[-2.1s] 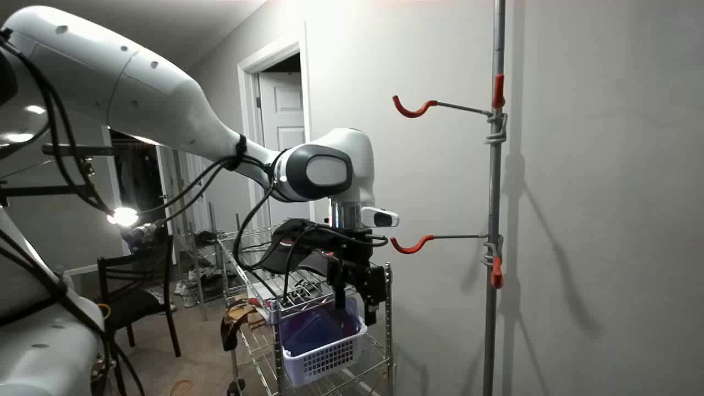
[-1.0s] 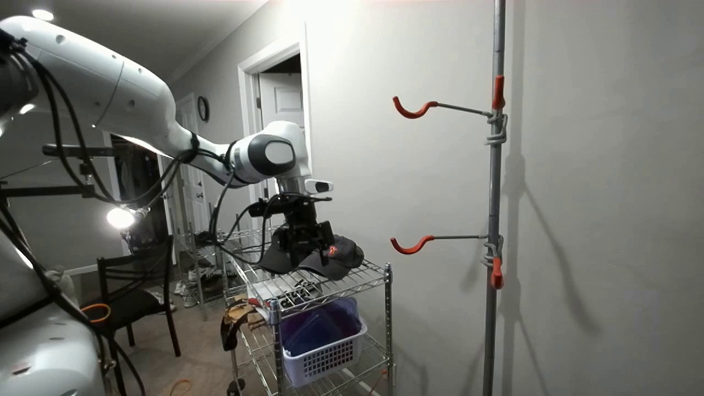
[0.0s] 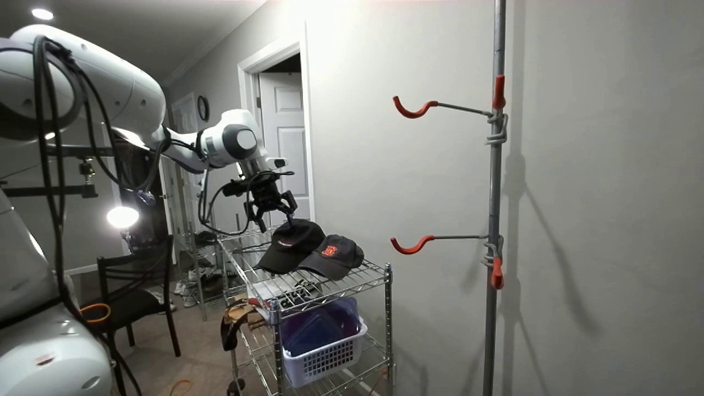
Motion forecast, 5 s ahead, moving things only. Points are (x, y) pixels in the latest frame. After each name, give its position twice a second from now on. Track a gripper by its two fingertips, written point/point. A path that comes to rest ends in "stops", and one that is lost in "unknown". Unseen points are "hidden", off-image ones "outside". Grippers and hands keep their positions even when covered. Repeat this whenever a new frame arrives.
black cap with white lettering: (292, 246) (292, 246) (292, 246) (292, 246) (292, 247) (292, 247) (292, 243) (295, 228) (299, 217) (308, 220) (318, 229)
gripper: (292, 225)/(266, 231) (293, 225)/(267, 230) (314, 219)/(291, 226) (317, 223)/(294, 228) (314, 225)/(291, 229) (309, 232)/(295, 235) (303, 231)/(301, 231) (302, 205)/(302, 205) (298, 191)/(297, 192) (308, 192)/(307, 192) (317, 204)/(316, 204)

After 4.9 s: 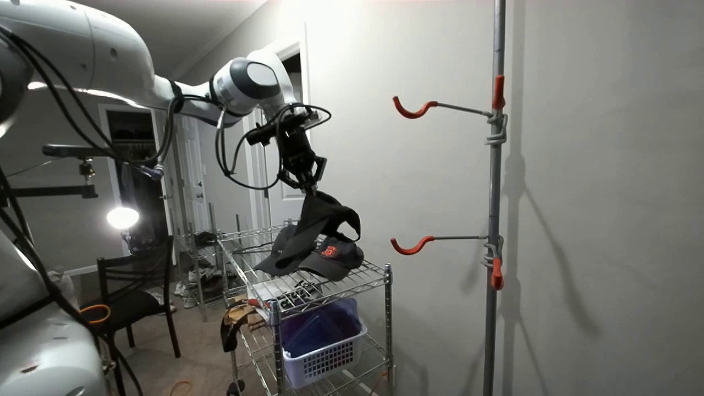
black cap with white lettering: (317, 229) (321, 231) (325, 234) (346, 240) (401, 252) (442, 242) (463, 241) (472, 275) (463, 280) (459, 323) (502, 336)
gripper: (315, 200)/(314, 201) (319, 210)/(318, 210) (319, 211)/(318, 211) (348, 210)/(347, 210) (399, 223)/(398, 223) (437, 219)/(436, 219) (457, 212)/(455, 212) (468, 248)/(467, 248) (459, 256)/(458, 256) (443, 250)/(438, 249) (451, 239)/(427, 238)

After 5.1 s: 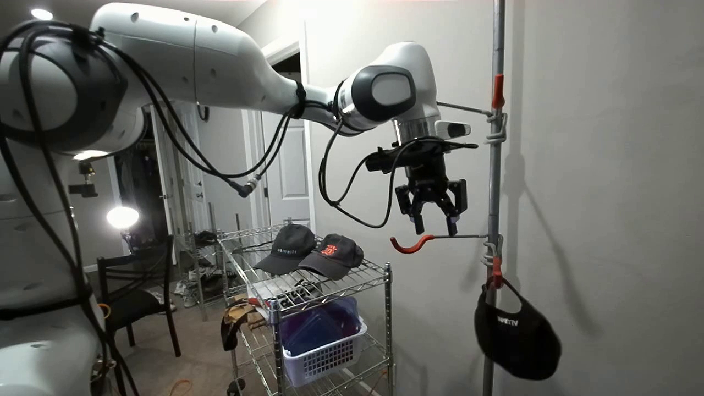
black cap with white lettering: (517, 337) (526, 337) (525, 339) (519, 343) (495, 343) (490, 346) (501, 349) (504, 348) (507, 348) (504, 347) (496, 346)
gripper: (452, 235)/(423, 234) (441, 218)/(404, 219) (396, 199)/(362, 203) (343, 196)/(311, 202) (309, 204)/(280, 211) (320, 209)/(293, 215) (325, 218)/(300, 223) (332, 226)/(308, 231) (343, 232)/(320, 237) (349, 237)/(327, 241) (345, 242)/(334, 244)

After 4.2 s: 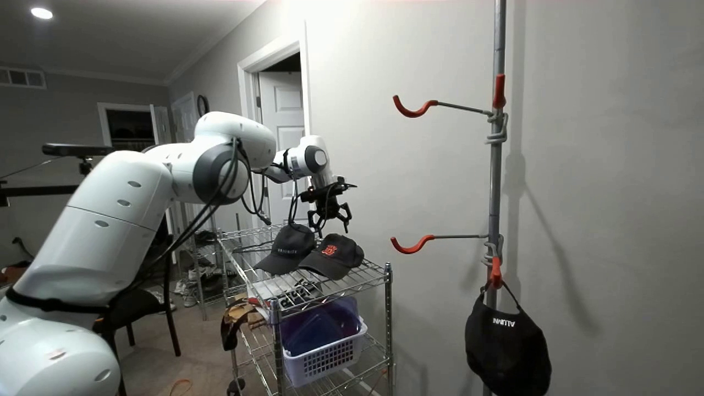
black cap with white lettering: (508, 348) (500, 347) (493, 346) (494, 346) (500, 347) (491, 347) (495, 348) stops
navy cap with red logo: (332, 256) (335, 256) (337, 256) (342, 249) (348, 225) (342, 196) (329, 165) (348, 154) (366, 157) (398, 126) (430, 96)
gripper: (346, 233)/(323, 238) (347, 240)/(330, 243) (343, 243)/(338, 244) (344, 236)/(343, 237) (349, 206)/(348, 206) (340, 177)/(339, 177) (326, 141)/(324, 142) (345, 126)/(345, 127) (357, 135)/(356, 136) (369, 127)/(368, 128) (424, 78)/(423, 79)

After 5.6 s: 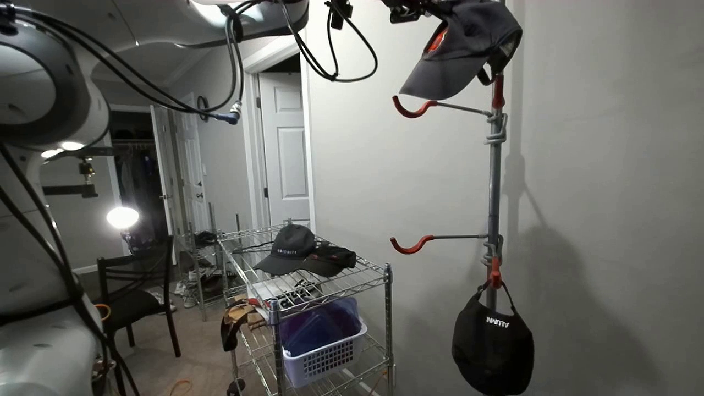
navy cap with red logo: (463, 48) (472, 25) (497, 85) (500, 118) (503, 126) stops
gripper: (450, 13)/(449, 15) outside (484, 54)/(483, 56) (488, 65)/(482, 73) (484, 47)/(464, 73) (452, 32)/(425, 67) (400, 29)/(375, 62) (356, 79)/(332, 103) (335, 128)/(311, 146) (335, 155)/(310, 171) (341, 178)/(315, 193)

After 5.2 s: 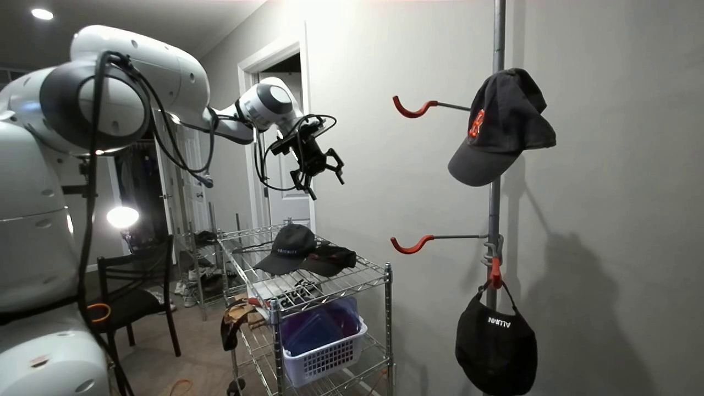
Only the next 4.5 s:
gripper: (343, 184)/(317, 199) (344, 188)/(319, 203) (331, 194)/(305, 205) (314, 201)/(288, 209) (313, 201)/(287, 209) (313, 201)/(287, 208) (311, 207)/(286, 213) (310, 218)/(287, 221) (307, 220)/(284, 223) (305, 227)/(283, 228)

